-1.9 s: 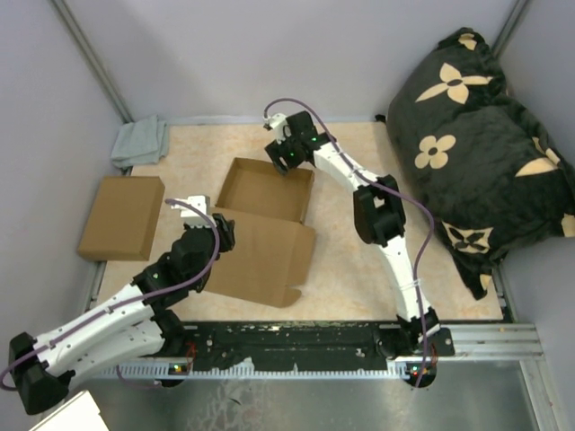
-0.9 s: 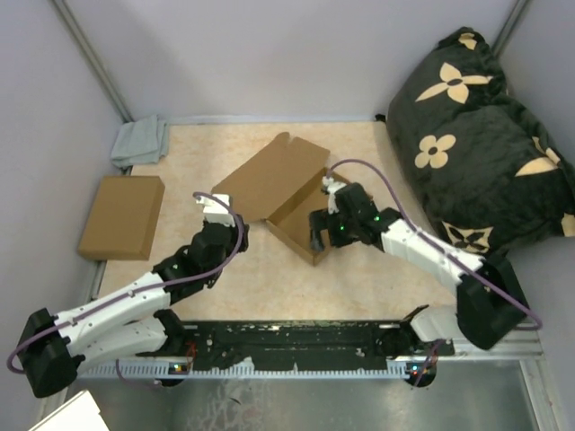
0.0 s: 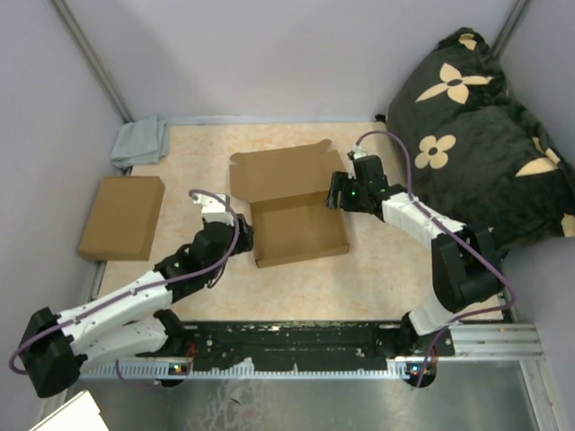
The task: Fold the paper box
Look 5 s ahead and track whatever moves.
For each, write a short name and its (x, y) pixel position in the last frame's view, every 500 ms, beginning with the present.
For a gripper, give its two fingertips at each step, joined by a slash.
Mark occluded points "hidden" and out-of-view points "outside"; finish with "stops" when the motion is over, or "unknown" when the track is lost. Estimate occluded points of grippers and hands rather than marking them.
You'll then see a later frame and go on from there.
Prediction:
brown cardboard box with hinged lid: (290, 203) (290, 203) (290, 203) (286, 212) (286, 222) (286, 220) (288, 218) (296, 214) (300, 212) stops
robot's left gripper: (234, 227)/(251, 226) (219, 195)/(231, 188) (237, 185)/(241, 183) (240, 183)/(240, 183) (236, 196)/(236, 196) (235, 195)/(235, 195) (233, 194)/(233, 194) (224, 171)/(236, 174) (231, 147)/(242, 150) (224, 169)/(236, 172) (243, 178)/(254, 183)
robot's right gripper: (329, 203)/(345, 205) (333, 184)/(341, 187) (337, 190)/(347, 192) (345, 198)/(358, 201) (350, 183)/(367, 185) (344, 187)/(359, 186) (338, 184)/(339, 183) (348, 174)/(348, 174) (349, 167)/(349, 167) (351, 165)/(351, 165) (348, 171)/(348, 171)

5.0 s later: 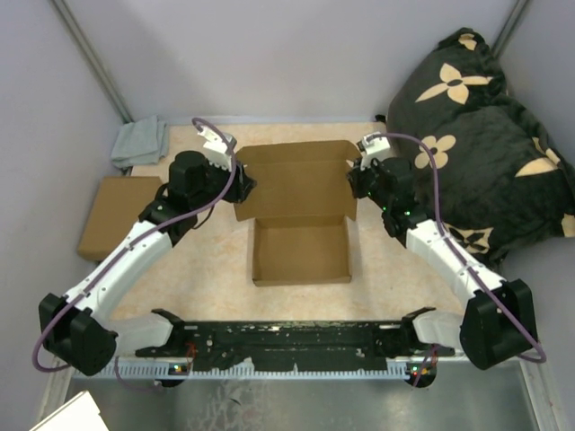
brown cardboard box with hinged lid: (297, 210) (296, 212) (296, 213) (294, 212) (293, 208) (291, 201) (290, 192) (288, 194) (287, 198) (288, 197) (281, 198)
robot's left gripper: (243, 177)/(255, 181) (233, 166)/(247, 171) (231, 169)/(244, 174) (241, 172)/(241, 172) (244, 170)/(244, 170) (246, 165)/(246, 165) (245, 145)/(245, 145) (244, 167)/(245, 167) (244, 172)/(245, 172) (244, 173)/(245, 173) (254, 189)/(258, 190)
robot's right gripper: (348, 172)/(348, 172) (346, 177)/(346, 177) (346, 177)/(346, 177) (344, 179)/(345, 178) (339, 173)/(344, 172) (345, 173)/(345, 173) (342, 147)/(342, 147) (334, 165)/(335, 164) (332, 168)/(334, 168) (328, 162)/(329, 162) (317, 191)/(326, 190)

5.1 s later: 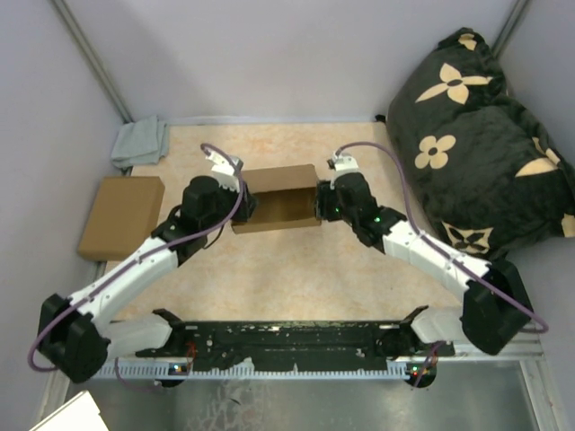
brown cardboard box with hinged lid: (277, 198) (276, 202) (276, 202) (279, 205) (284, 207) (291, 210) stops
robot's left gripper: (253, 198)/(258, 199) (245, 216)/(249, 218) (238, 179)/(251, 179) (235, 196)/(247, 195) (247, 195)/(256, 195) (249, 195)/(262, 196) (242, 205)/(255, 205) (245, 230)/(257, 230) (249, 241)/(262, 242) (252, 245)/(265, 246) (252, 246)/(264, 247)
robot's right gripper: (314, 204)/(327, 202) (321, 237)/(333, 233) (306, 176)/(322, 173) (306, 192)/(320, 191) (316, 199)/(330, 199) (320, 194)/(338, 193) (329, 197)/(348, 197) (326, 222)/(354, 219) (323, 230)/(350, 225) (319, 236)/(346, 231) (318, 239)/(343, 232)

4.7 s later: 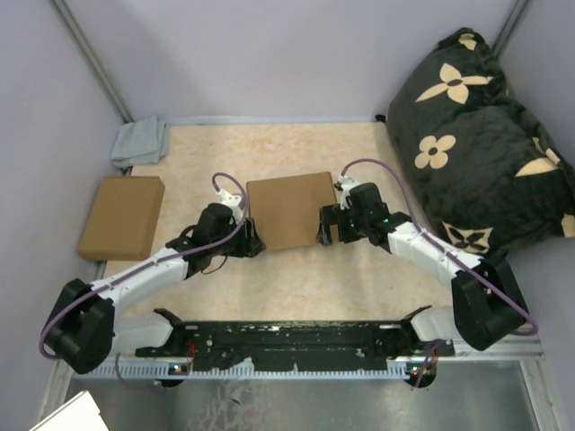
robot's right gripper: (317, 238)/(343, 232) (318, 240)/(343, 234) (318, 241)/(344, 234) (319, 239)/(345, 232) (319, 241)/(345, 234) (323, 238)/(349, 231) (323, 238)/(347, 232) (323, 239)/(346, 233) (322, 240)/(345, 234) (324, 242)/(347, 236) (328, 242)/(347, 238)

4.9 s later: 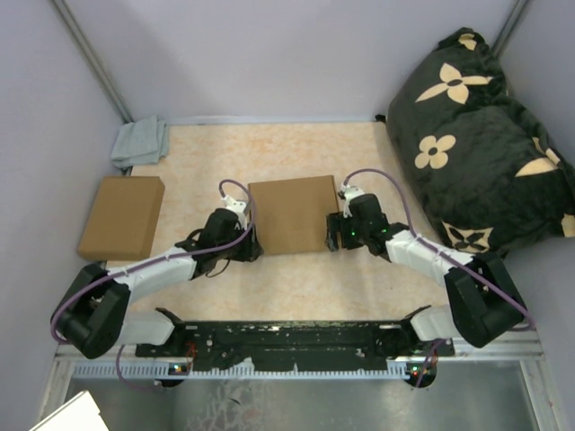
brown cardboard box with hinged lid: (294, 215) (292, 211) (291, 209) (291, 209) (288, 216) (282, 225) (280, 226) (279, 226) (279, 226) (282, 227) (287, 238)
robot's left gripper: (251, 249)/(262, 250) (249, 248)/(259, 250) (246, 241)/(255, 242) (254, 245)/(254, 245) (257, 252)/(257, 252) (260, 246)/(260, 246) (261, 244)/(263, 244) (222, 209)/(241, 204) (226, 217)/(244, 213) (234, 219)/(247, 216) (242, 235)/(250, 234)
robot's right gripper: (327, 242)/(348, 237) (335, 242)/(342, 241) (335, 244)/(342, 243) (298, 160)/(300, 160) (277, 180)/(278, 179) (279, 187)/(281, 185) (280, 187)/(292, 183) (311, 198)/(334, 195) (314, 232)/(335, 230) (310, 232)/(330, 231) (313, 237)/(332, 236)

